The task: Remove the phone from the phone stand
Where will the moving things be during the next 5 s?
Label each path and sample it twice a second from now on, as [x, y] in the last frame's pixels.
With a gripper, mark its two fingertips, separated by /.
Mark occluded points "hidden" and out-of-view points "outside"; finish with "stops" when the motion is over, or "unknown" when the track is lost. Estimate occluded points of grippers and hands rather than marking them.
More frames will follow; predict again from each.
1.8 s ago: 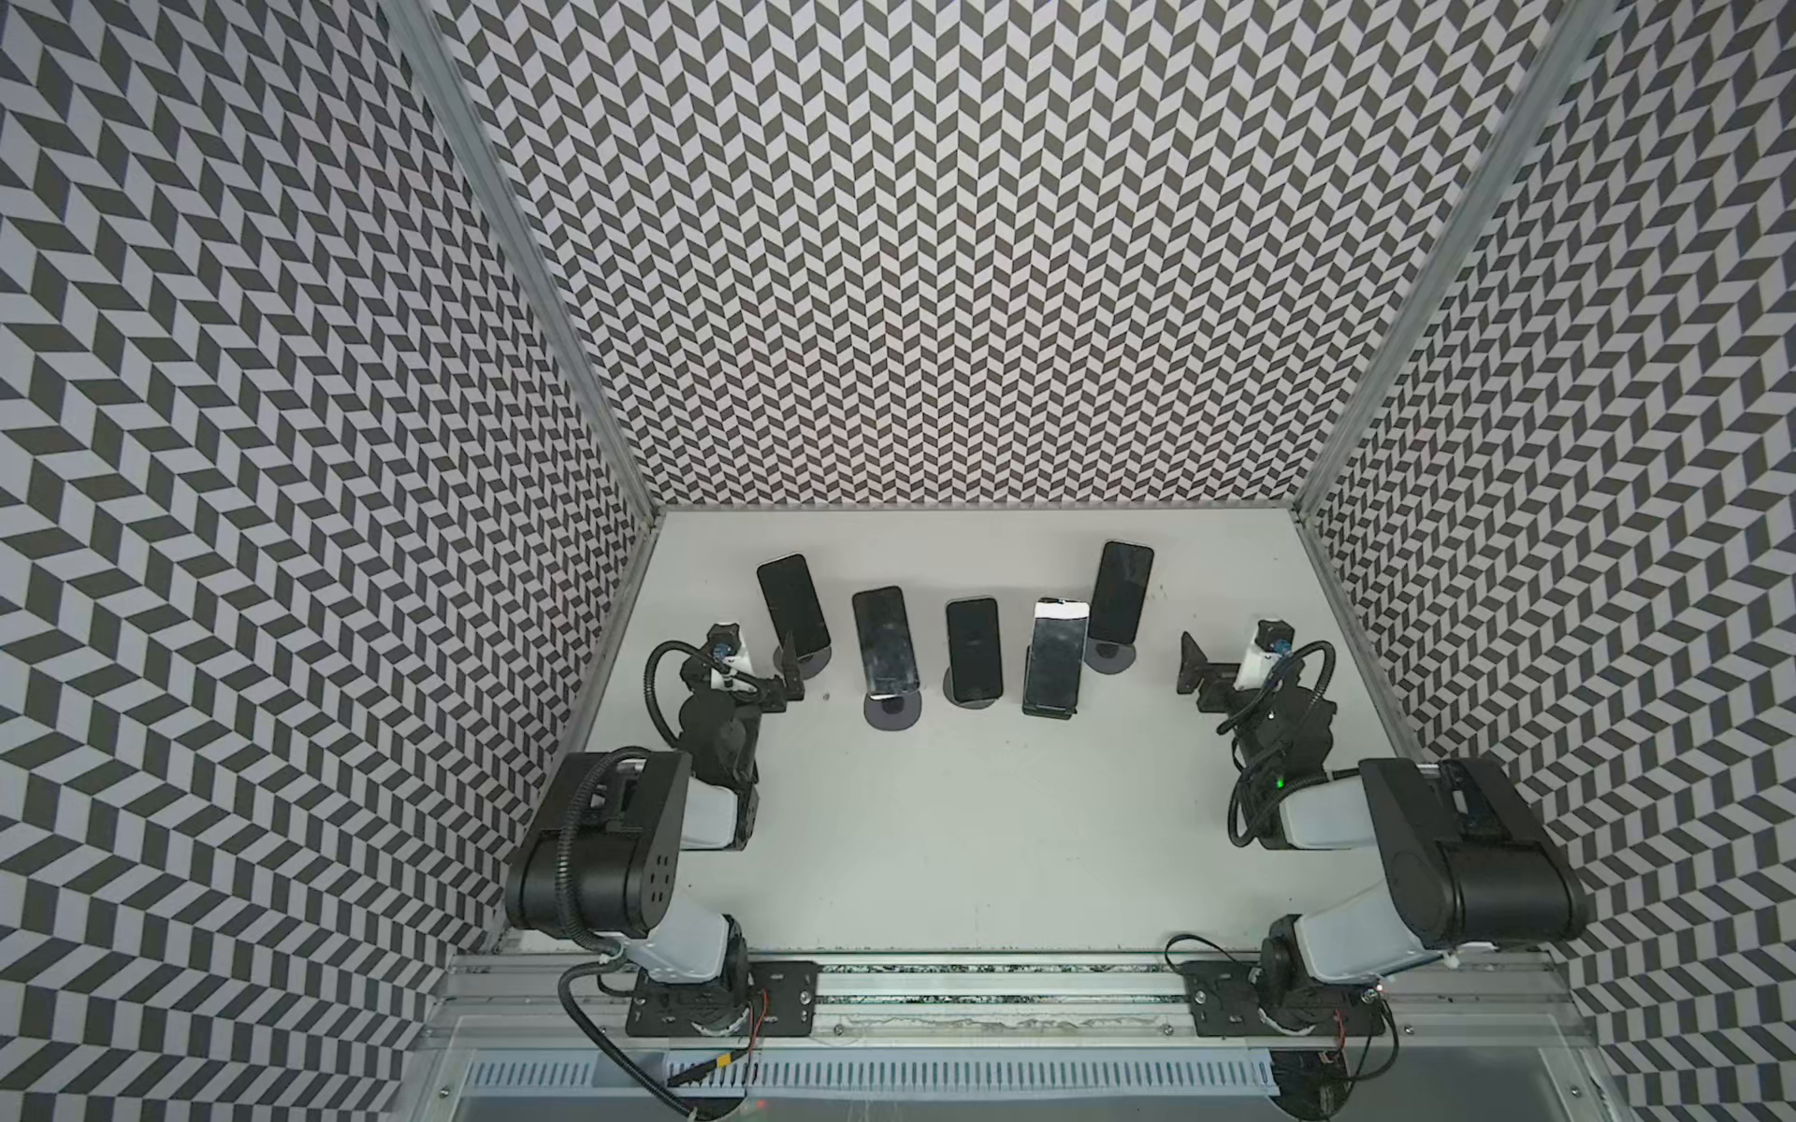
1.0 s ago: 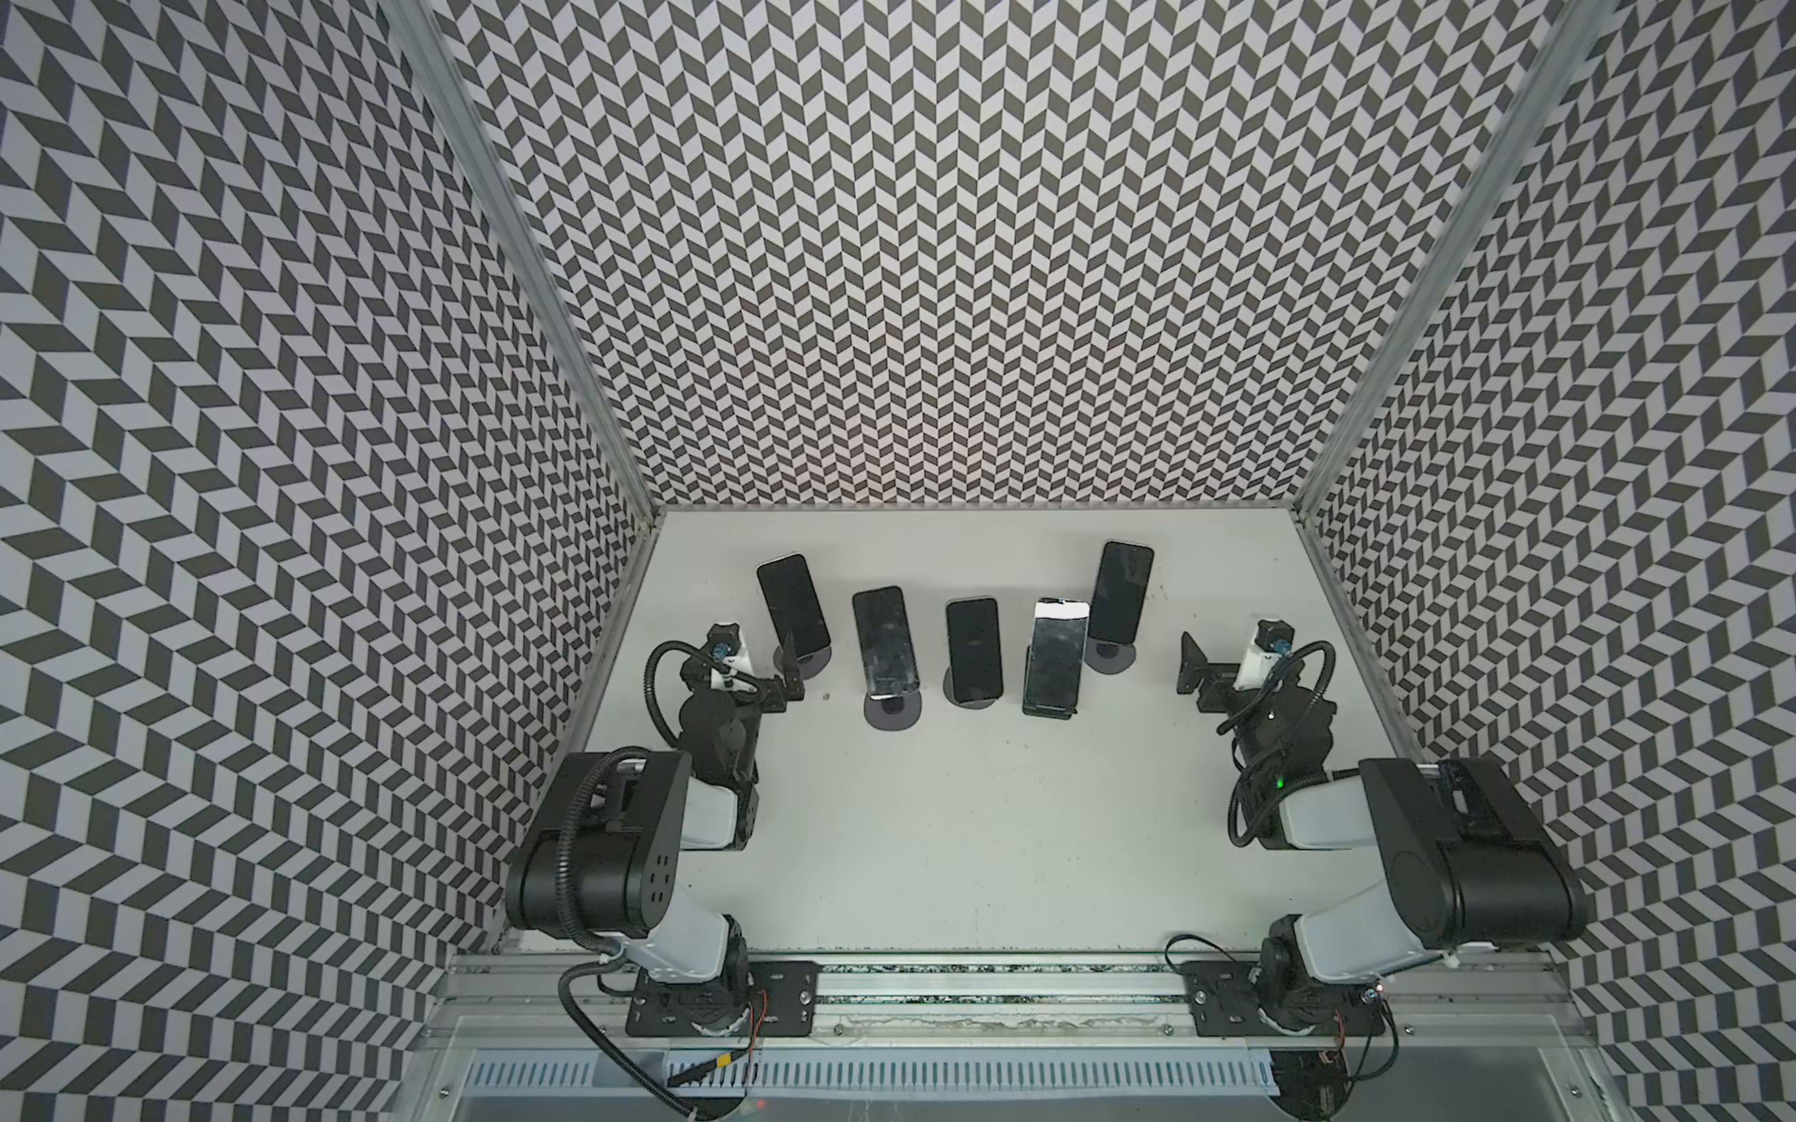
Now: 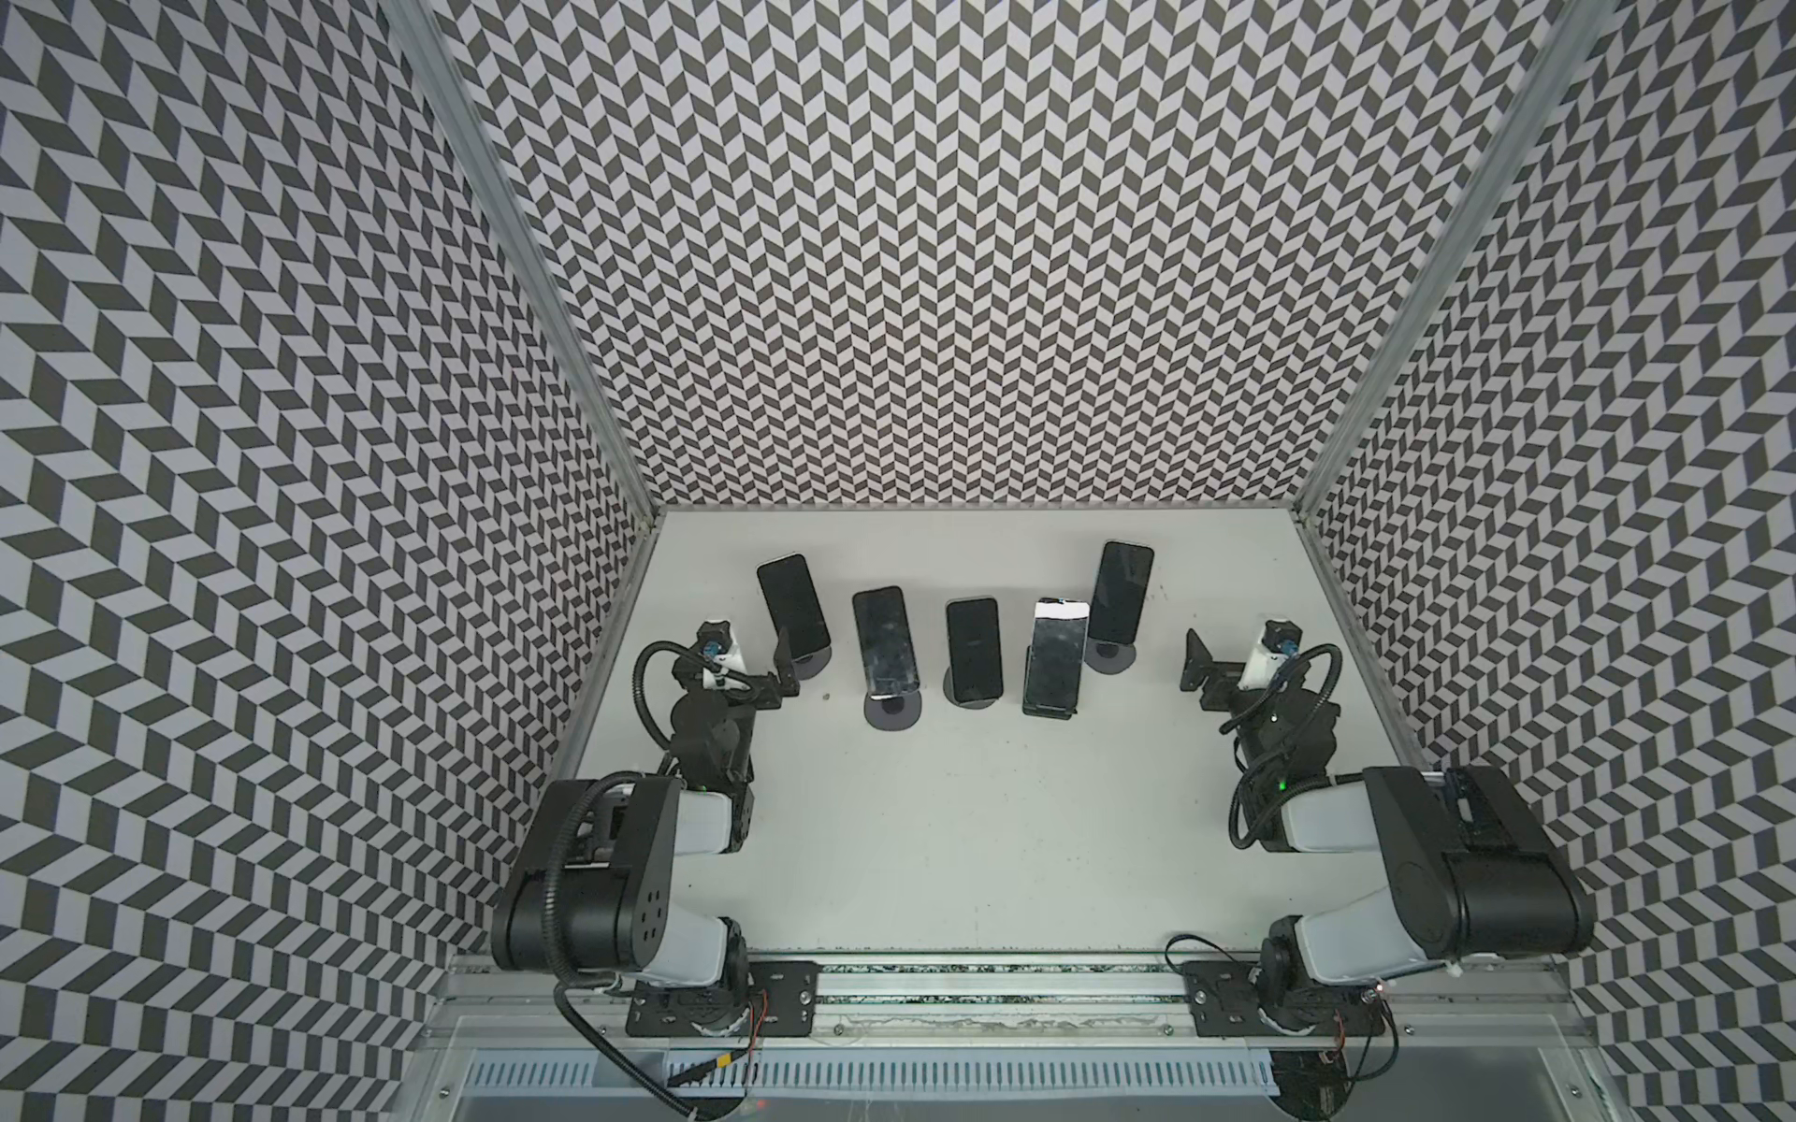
left gripper: [777, 642]/[702, 645] [759, 600]/[675, 605] [750, 560]/[660, 568] [778, 570]/[683, 570] [809, 587]/[711, 575] [853, 617]/[760, 588] [898, 648]/[808, 600] [941, 648]/[864, 589] [985, 648]/[921, 577] [1001, 651]/[942, 577] [1012, 656]/[959, 579]
right gripper: [1190, 628]/[1266, 637] [1207, 596]/[1289, 606] [1221, 565]/[1310, 576] [1148, 580]/[1235, 577] [1087, 593]/[1170, 578] [1091, 587]/[1169, 579] [1094, 581]/[1167, 581] [1094, 572]/[1164, 574] [1094, 563]/[1160, 568] stops

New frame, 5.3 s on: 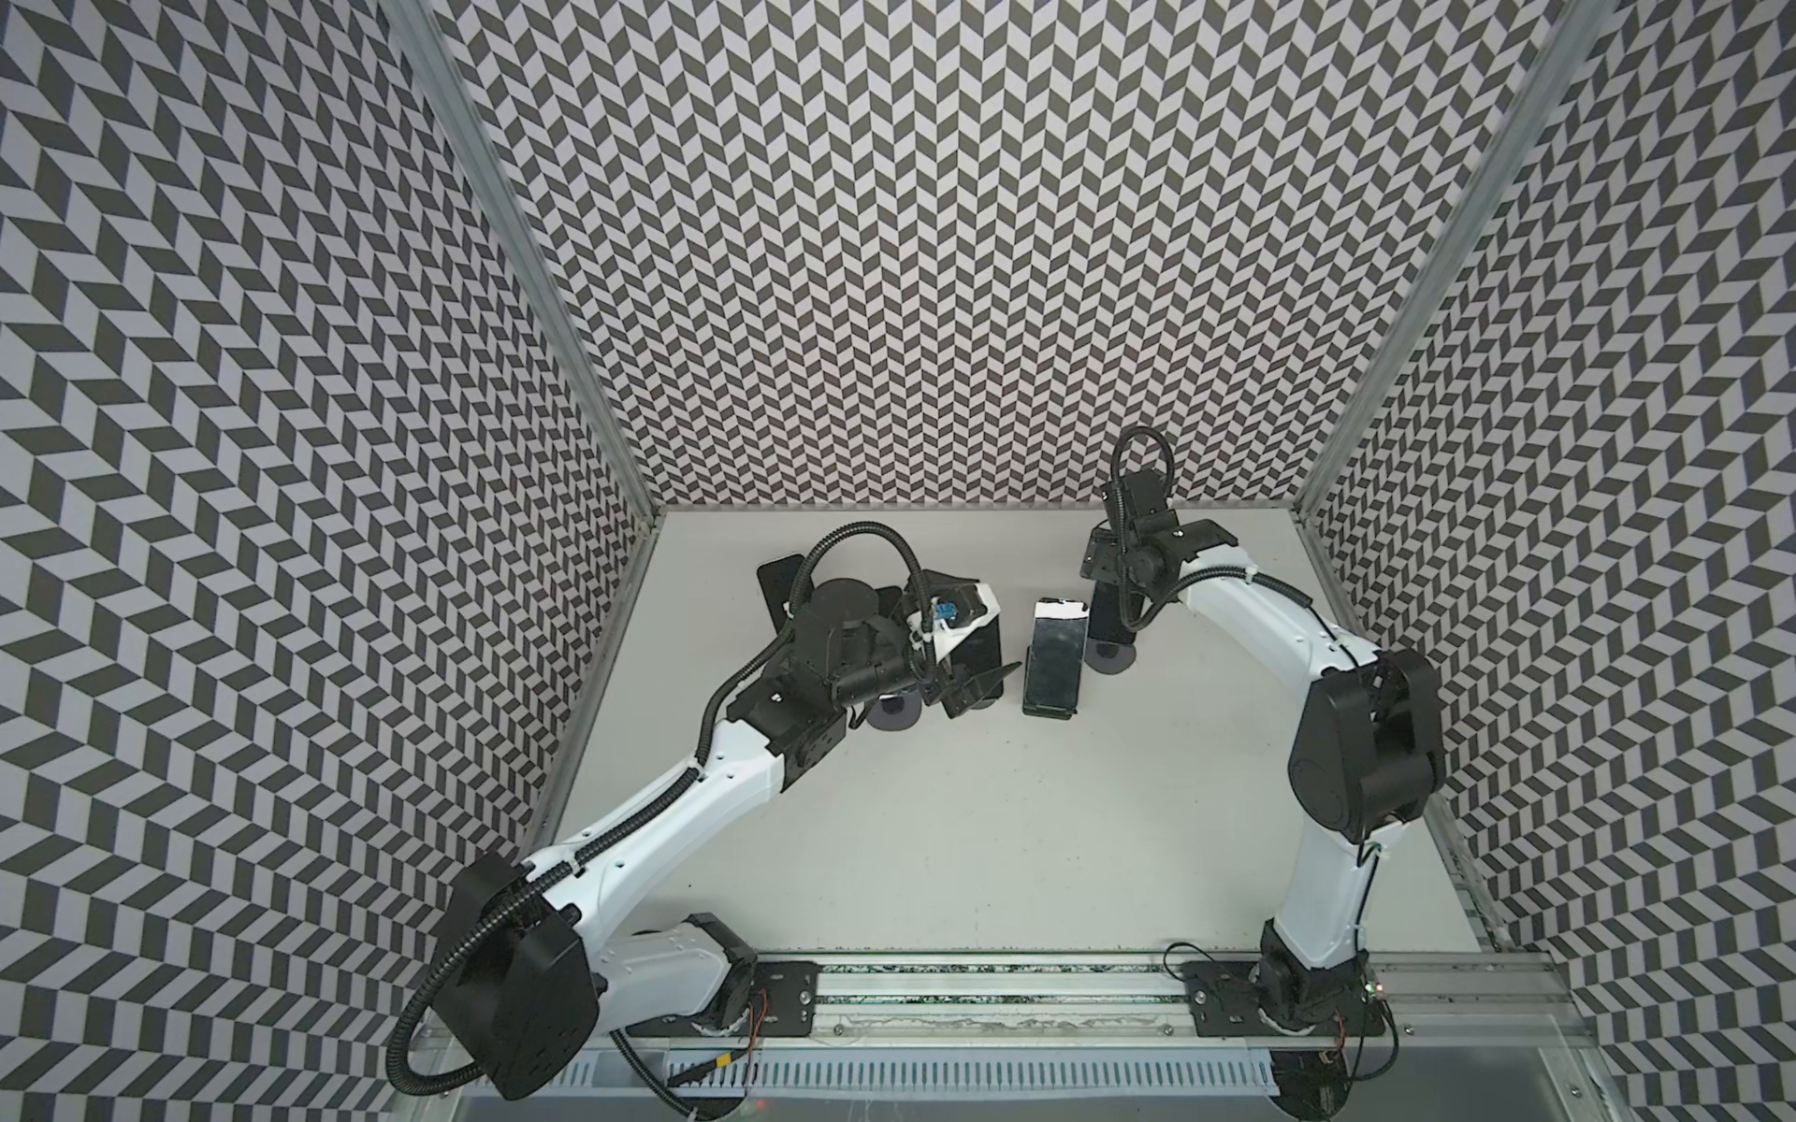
left gripper: [1021, 662]/[974, 581] [1024, 662]/[982, 578] [1024, 665]/[986, 579] [1024, 665]/[988, 578] [1024, 665]/[988, 578] [1026, 666]/[989, 579] [1031, 673]/[998, 584] stops

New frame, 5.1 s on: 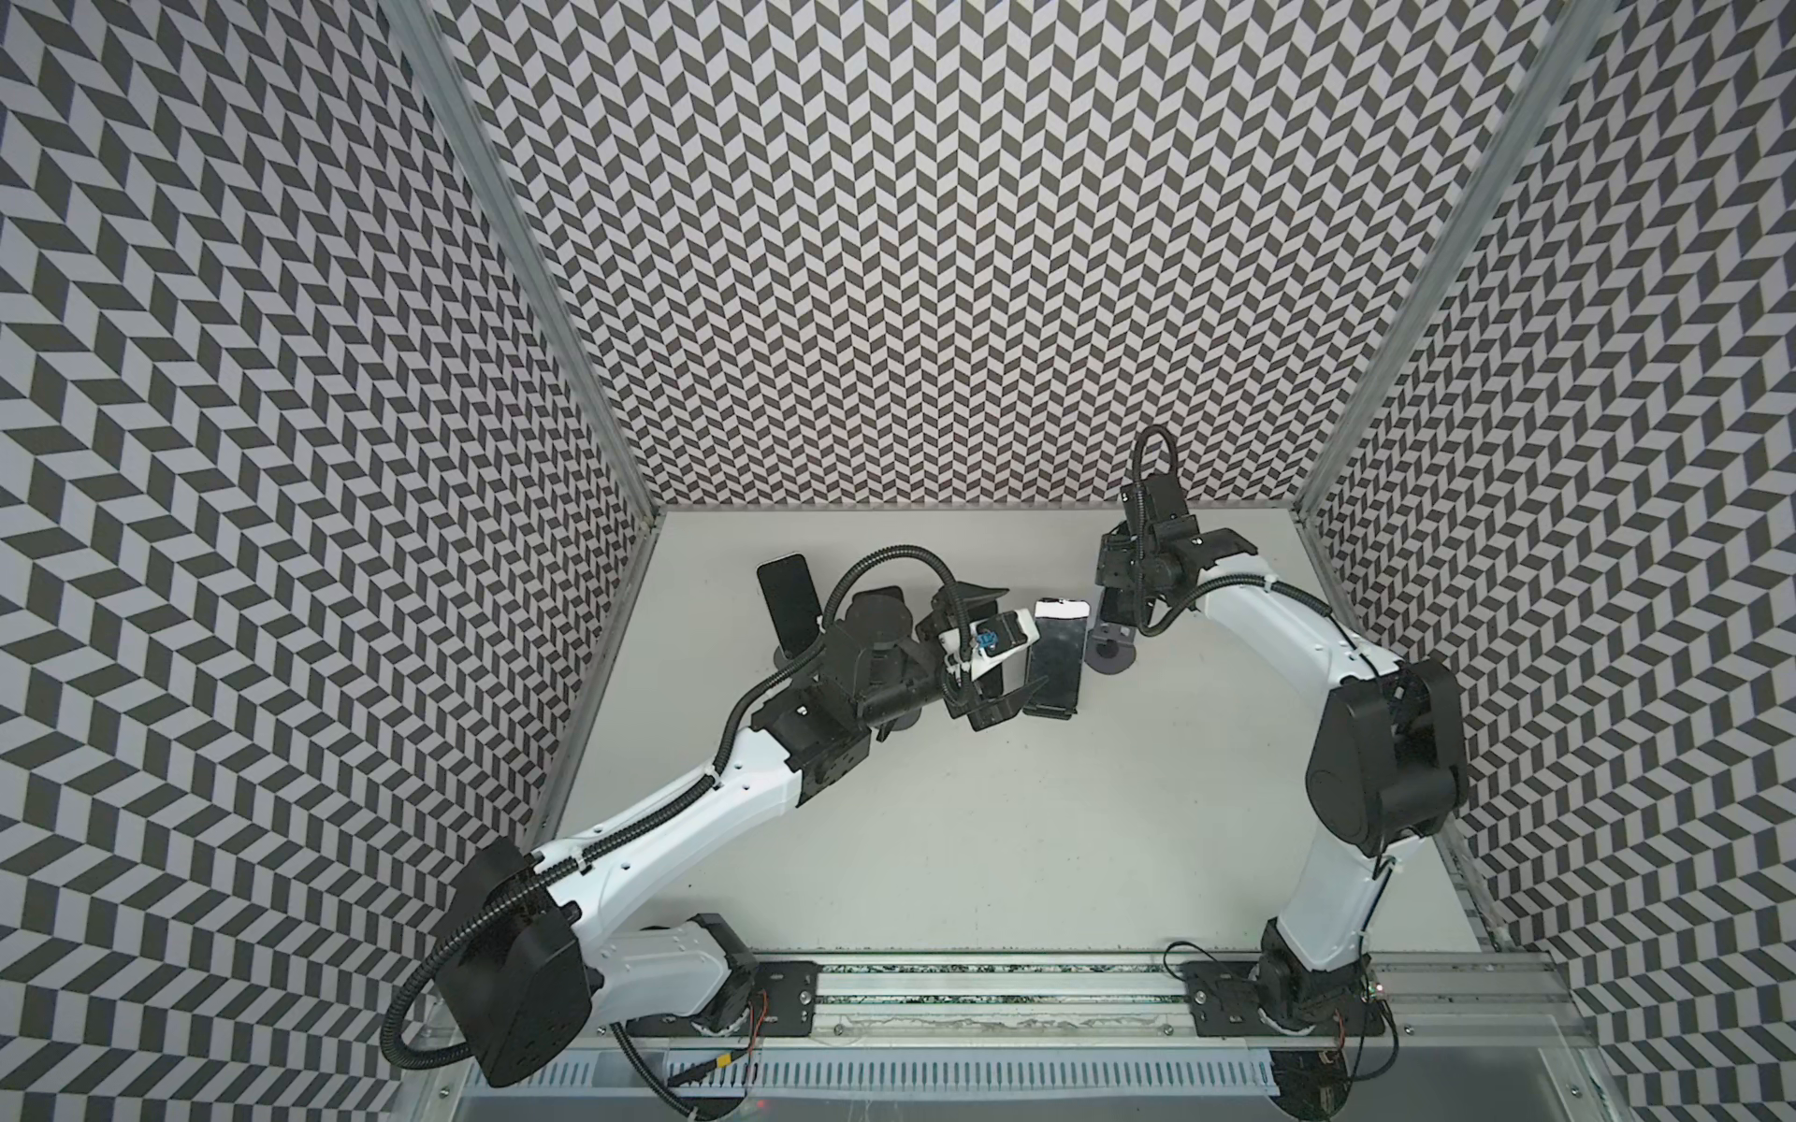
black smartphone: [1128, 578] [1131, 578] [1134, 583] [1134, 582] [1140, 582] [1160, 594] [1180, 610] [1185, 632] [1172, 651] [1152, 664] [1134, 680]
left gripper: [1036, 679]/[1010, 589] [1036, 679]/[1008, 589] [1037, 670]/[1009, 581] [1040, 666]/[1010, 576] [1039, 656]/[1007, 565] [1035, 644]/[993, 555] [1028, 646]/[963, 566] [1009, 661]/[928, 587] [997, 675]/[911, 601] [993, 686]/[905, 610] [991, 695]/[898, 622]
right gripper: [1100, 567]/[1156, 575] [1103, 567]/[1159, 575] [1106, 572]/[1162, 581] [1106, 571]/[1162, 579] [1114, 573]/[1170, 580] [1133, 585]/[1189, 591] [1152, 600]/[1210, 608] [1157, 619]/[1216, 629] [1145, 637]/[1203, 648] [1126, 651]/[1182, 662] [1108, 669]/[1165, 680]

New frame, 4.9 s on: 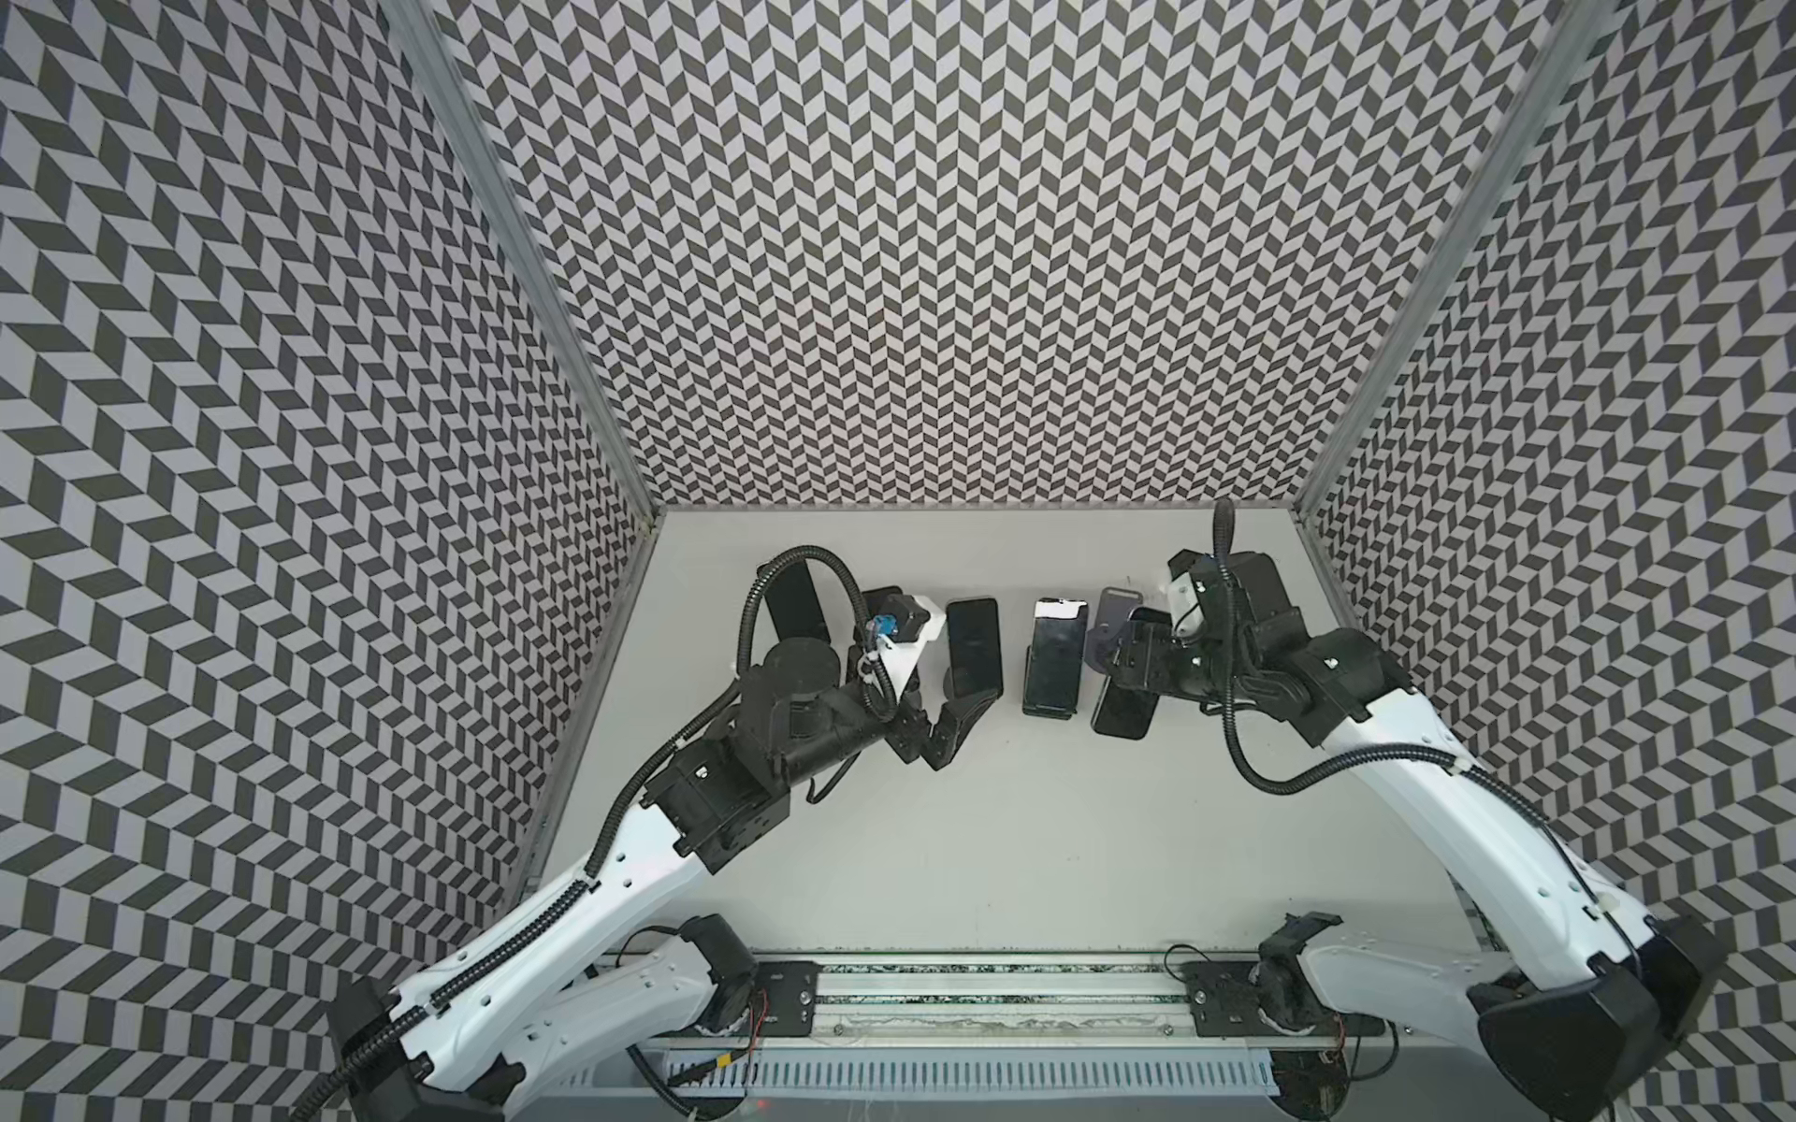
black smartphone: [1134, 673] [1112, 718] [1058, 775] [1007, 804] [980, 811] [968, 815] [956, 814] [942, 820] [933, 827] stops
left gripper: [993, 690]/[901, 614] [974, 724]/[883, 659] [949, 760]/[864, 705] [935, 753]/[860, 713] [925, 777]/[854, 745] [921, 819]/[856, 783] [913, 830]/[844, 796] [903, 823]/[829, 790] [894, 813]/[819, 782] [886, 807]/[812, 776] [884, 805]/[806, 775]
right gripper: [1108, 662]/[1165, 673] [1083, 706]/[1143, 715] [1026, 761]/[1089, 766] [974, 790]/[1038, 793] [949, 800]/[1011, 803] [937, 804]/[999, 807] [925, 806]/[987, 808] [912, 810]/[973, 811] [902, 816]/[964, 818] [894, 821]/[956, 824] [890, 826]/[954, 829]

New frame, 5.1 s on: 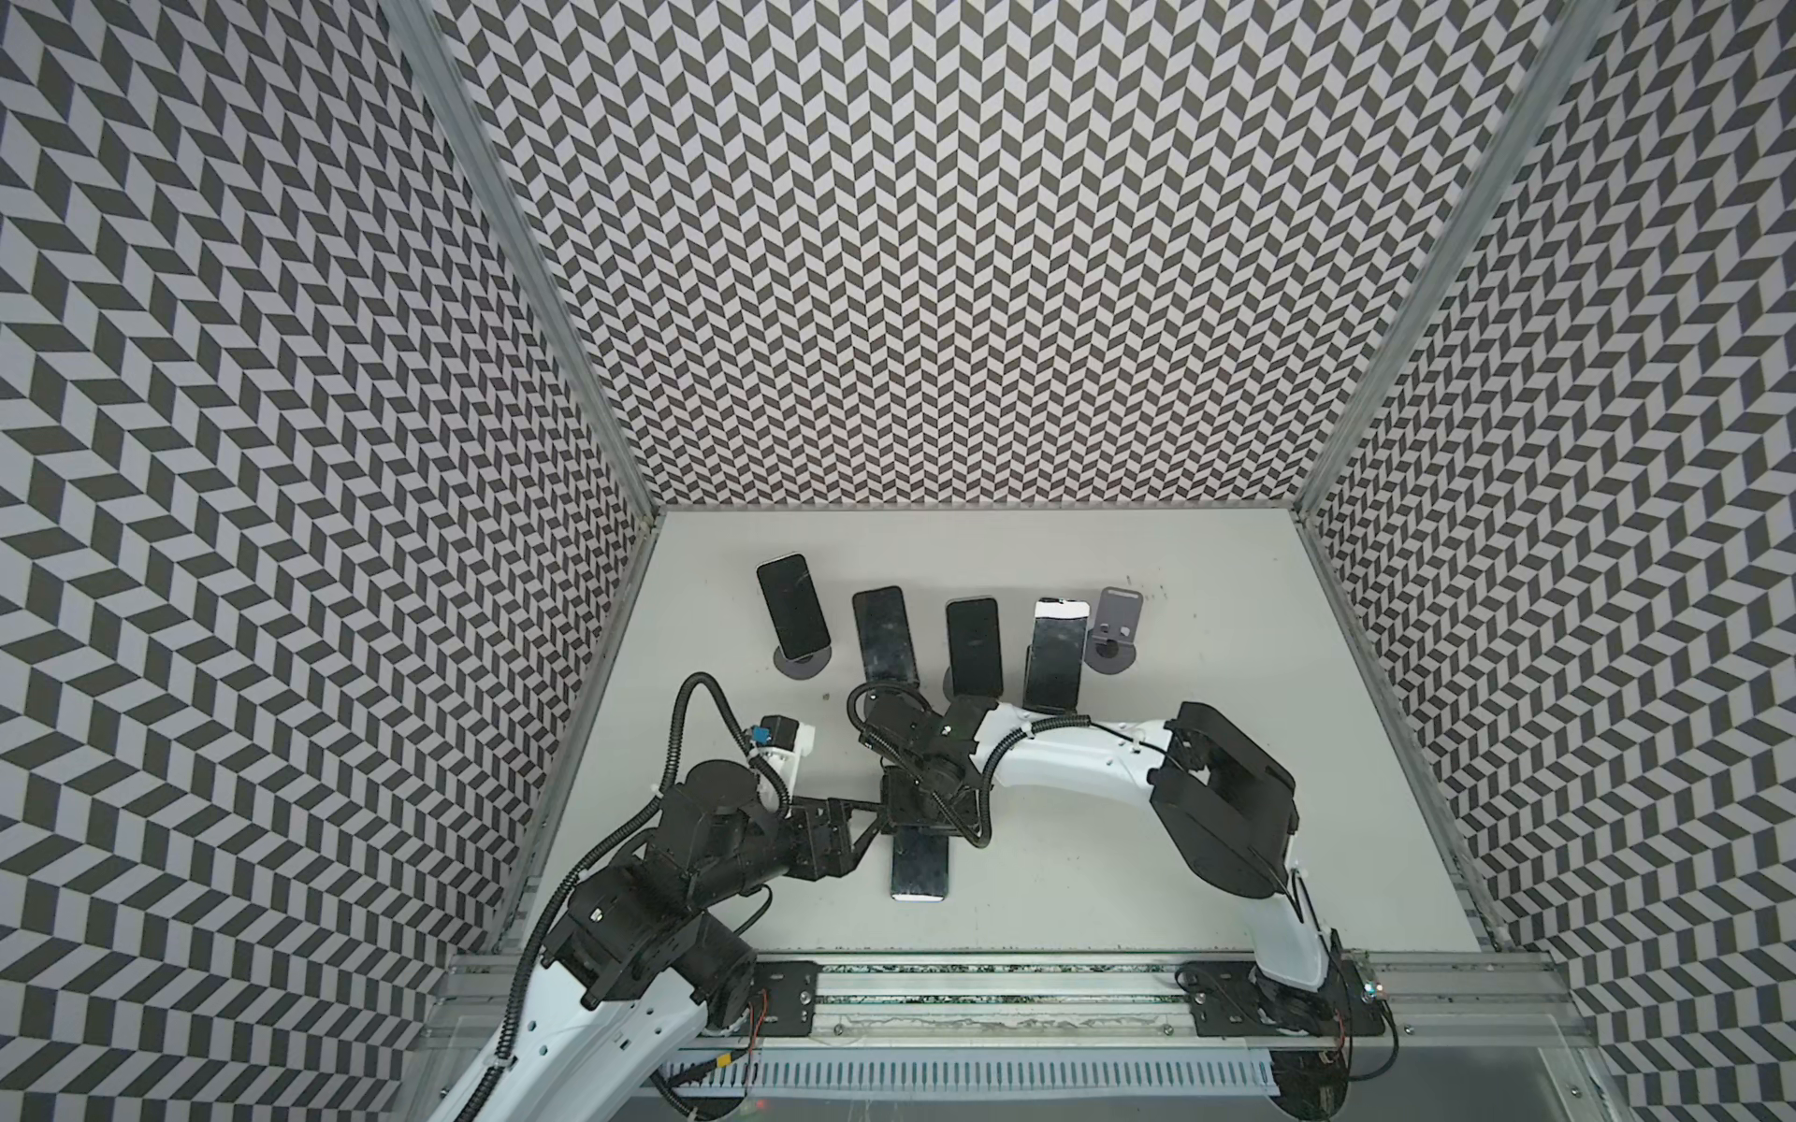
left gripper: [884, 805]/[805, 774] [881, 799]/[800, 771] [877, 795]/[794, 769] [872, 790]/[788, 765] [870, 788]/[786, 763] [870, 788]/[786, 763] [865, 785]/[781, 760] [865, 770]/[780, 746] [887, 734]/[800, 710] [923, 697]/[840, 670] [947, 680]/[870, 650]
right gripper: [890, 827]/[954, 830] [887, 827]/[951, 830] [888, 826]/[951, 829] [890, 825]/[951, 827] [887, 825]/[954, 828] [877, 825]/[964, 830] [876, 815]/[964, 821] [886, 798]/[973, 803] [917, 776]/[1002, 780] [949, 747]/[1033, 749] [971, 704]/[1054, 708]

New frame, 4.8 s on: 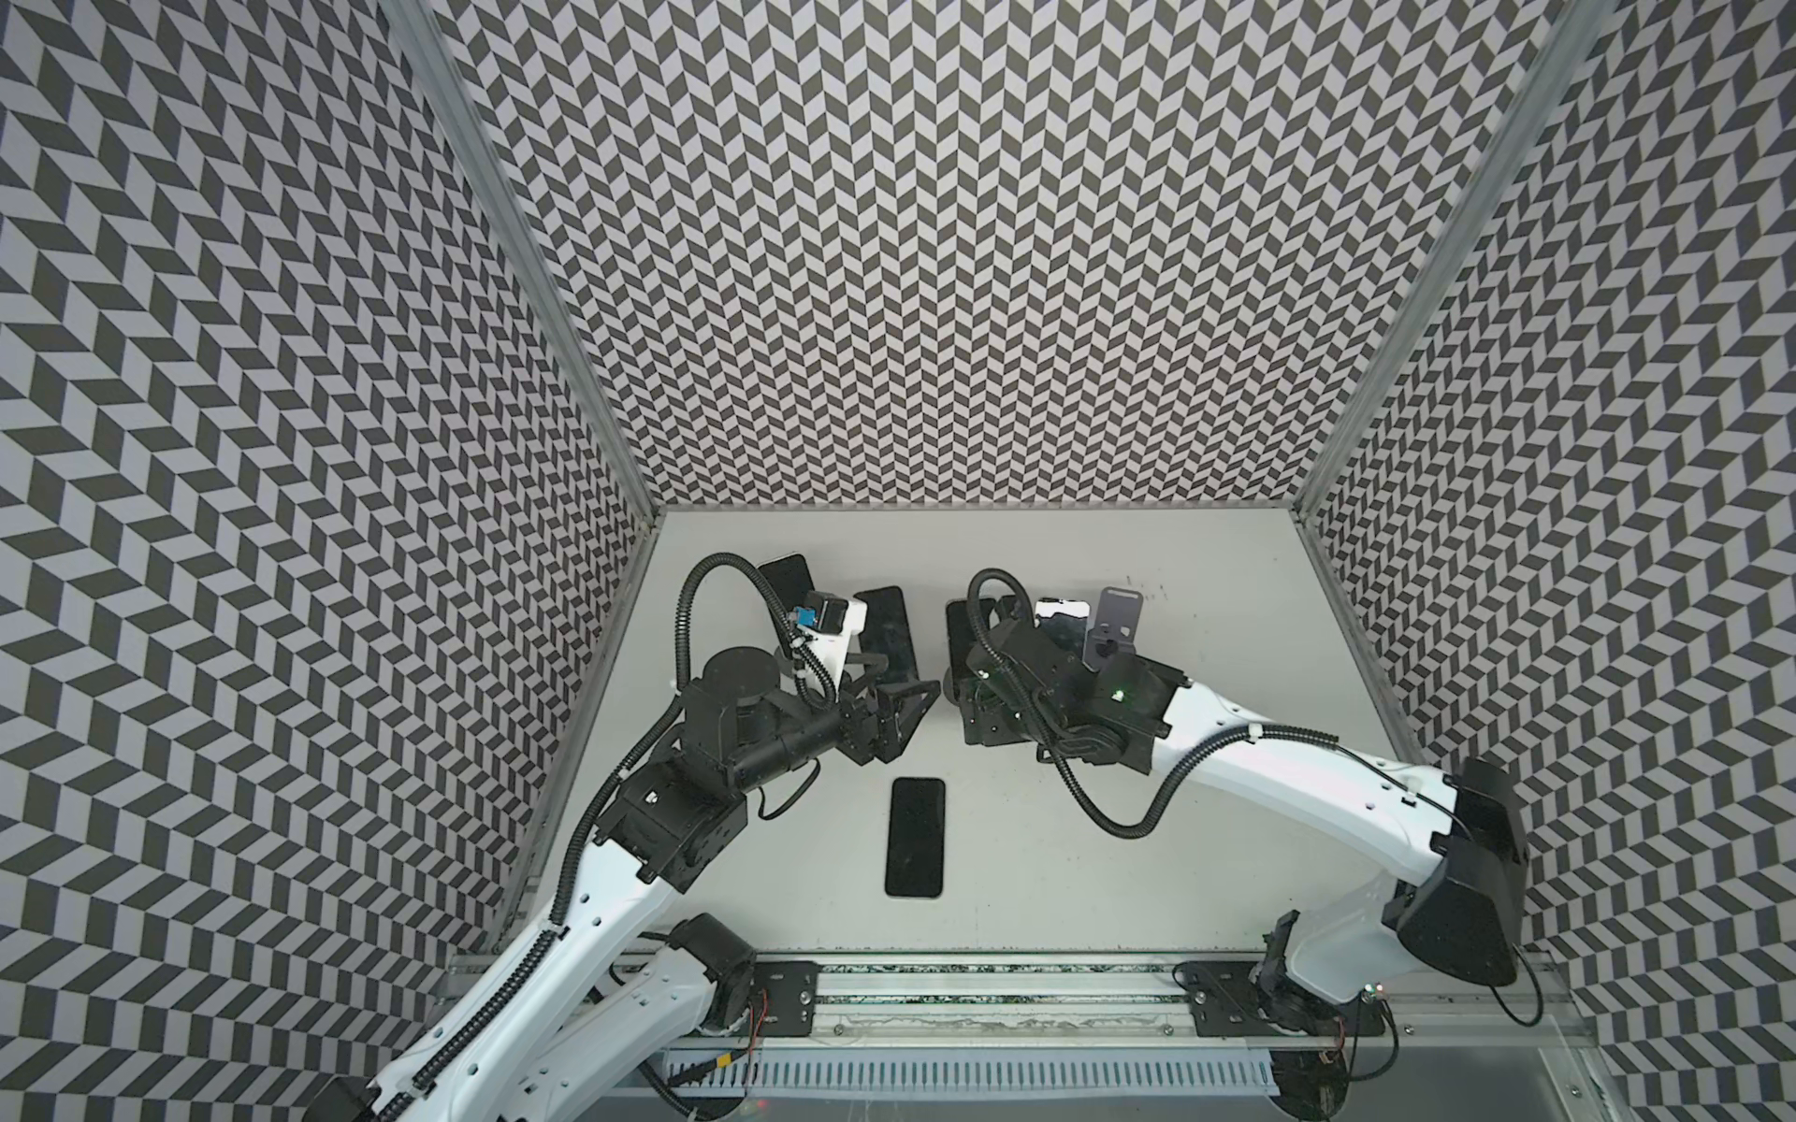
left gripper: [940, 682]/[862, 654] [958, 678]/[882, 646] [976, 674]/[902, 638] [993, 672]/[921, 632] [1007, 682]/[937, 636] [1014, 692]/[946, 643] [1016, 699]/[952, 648] stops
right gripper: [962, 718]/[1047, 721] [985, 684]/[1066, 688] [1007, 650]/[1085, 655] [1023, 624]/[1099, 630] [1019, 630]/[1095, 636] [1017, 641]/[1093, 647] stops

